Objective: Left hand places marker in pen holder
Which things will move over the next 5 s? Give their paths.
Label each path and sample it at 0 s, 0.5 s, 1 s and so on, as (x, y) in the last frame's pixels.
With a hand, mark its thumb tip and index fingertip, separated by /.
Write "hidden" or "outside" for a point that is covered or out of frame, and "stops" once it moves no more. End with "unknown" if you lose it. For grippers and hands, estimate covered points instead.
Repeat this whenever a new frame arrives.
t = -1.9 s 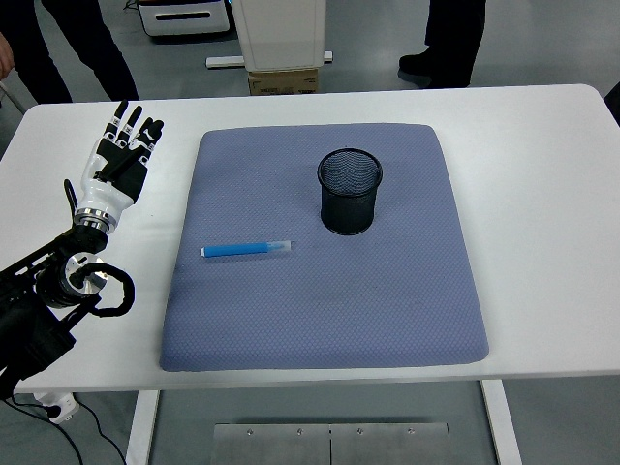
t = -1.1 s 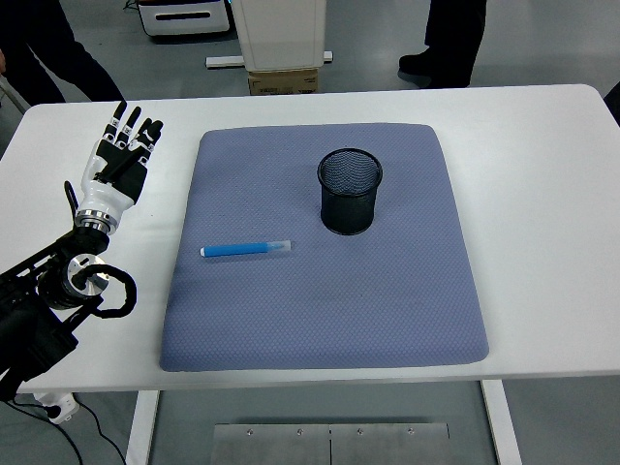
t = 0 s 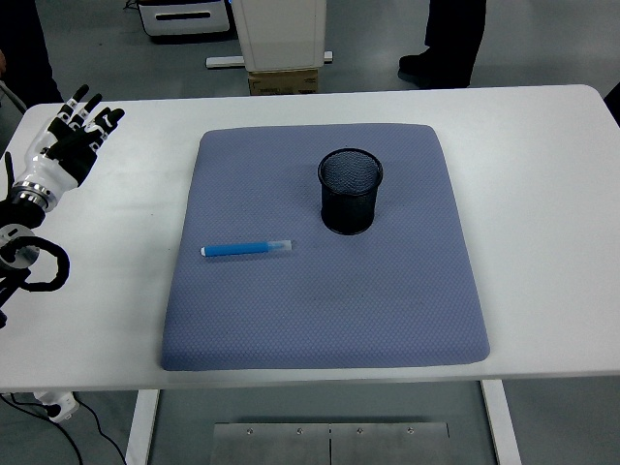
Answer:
black and white robot hand: (113, 121)/(87, 85) (183, 137)/(162, 70) (211, 204)/(227, 126) (234, 244)/(271, 169) (239, 270)/(288, 206) (238, 277)/(291, 215) (237, 277)/(288, 224) (247, 270)/(285, 241) (249, 262)/(279, 244) (253, 257)/(278, 244) (257, 255)/(282, 243)

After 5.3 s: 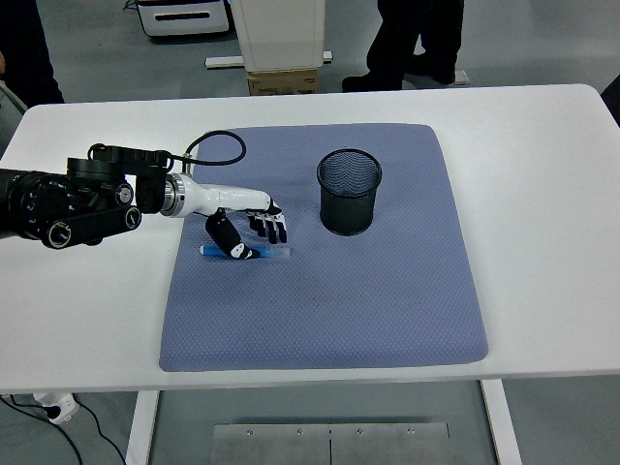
blue marker: (245, 252) (243, 252) (250, 245) (255, 240) (257, 240) (259, 244) (257, 240) (260, 223) (273, 192) (295, 167) (335, 156)
black and white robot hand: (260, 255)/(285, 242) (257, 259)/(281, 247) (258, 256)/(278, 248) (258, 253)/(276, 246) (259, 255)/(282, 245) (258, 258)/(283, 248) (259, 251)/(277, 249) (263, 234)/(282, 232) (276, 204)/(295, 201) (298, 180)/(318, 174) (337, 170)/(359, 161)

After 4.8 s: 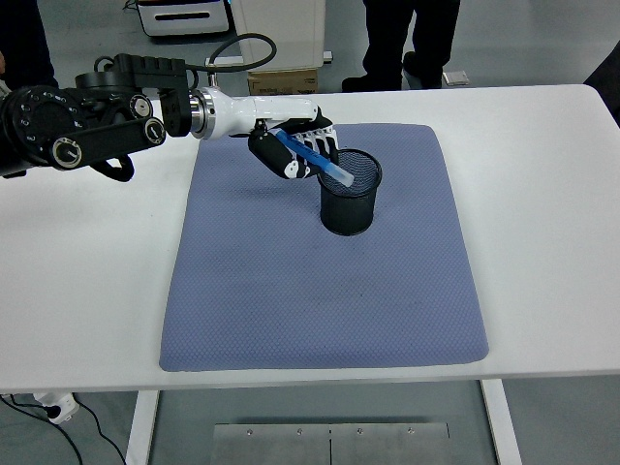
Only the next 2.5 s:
blue marker: (313, 157) (359, 154) (378, 146) (390, 137) (361, 180) (354, 190)
black and white robot hand: (316, 171)/(337, 163) (360, 167)/(383, 157) (376, 156)/(398, 141) (384, 150)/(405, 128) (397, 138)/(387, 77) (315, 70)/(285, 19)

